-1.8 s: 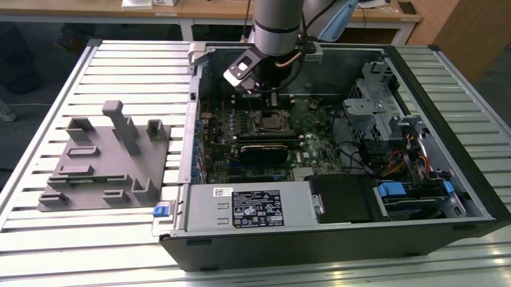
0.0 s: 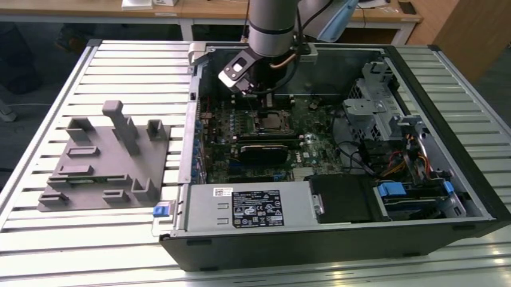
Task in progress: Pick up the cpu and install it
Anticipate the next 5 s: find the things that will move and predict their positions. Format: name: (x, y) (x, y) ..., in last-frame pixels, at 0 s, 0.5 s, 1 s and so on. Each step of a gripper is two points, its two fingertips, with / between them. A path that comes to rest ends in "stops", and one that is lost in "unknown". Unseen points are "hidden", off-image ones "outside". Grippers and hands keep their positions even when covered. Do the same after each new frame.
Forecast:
metal CPU socket cover: (259, 117) (259, 117) (260, 117) (260, 117) (261, 116) (263, 117) (266, 118) (268, 119) stops

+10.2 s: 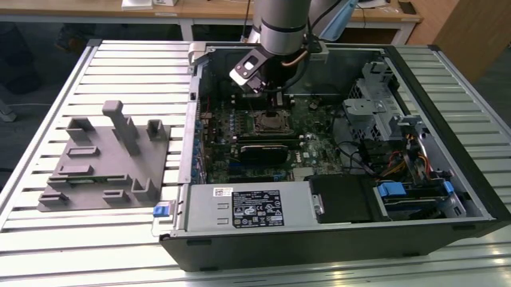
gripper: (271, 118)/(271, 118) (271, 118)/(271, 117) (271, 117)/(271, 117) (271, 115)/(271, 114) (272, 111)/(272, 111) (273, 107)/(273, 107) stops

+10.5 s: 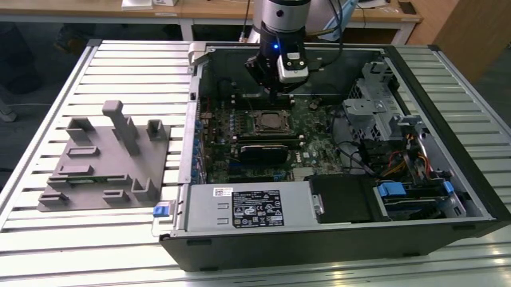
gripper: (273, 105)/(272, 105) (273, 105)/(272, 105) (273, 105)/(272, 105) (272, 105)/(272, 105) (272, 105)/(272, 105) (272, 105)/(272, 105) (271, 105)/(270, 105) (268, 105)/(267, 105) (264, 105)/(264, 105) (259, 105)/(259, 105) (252, 106)/(251, 106)

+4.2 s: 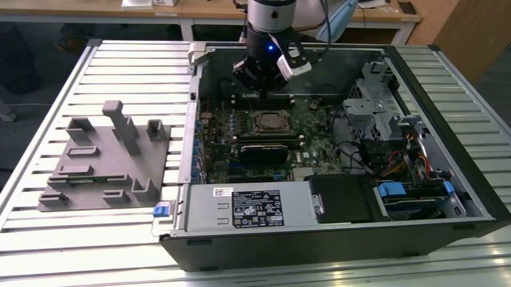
gripper: (262, 105)/(262, 105) (257, 105)/(256, 105) (249, 106)/(249, 106) (248, 106)/(248, 106) (246, 106)/(246, 106) (244, 105)/(244, 105) (243, 104)/(243, 104) (242, 103)/(242, 103) stops

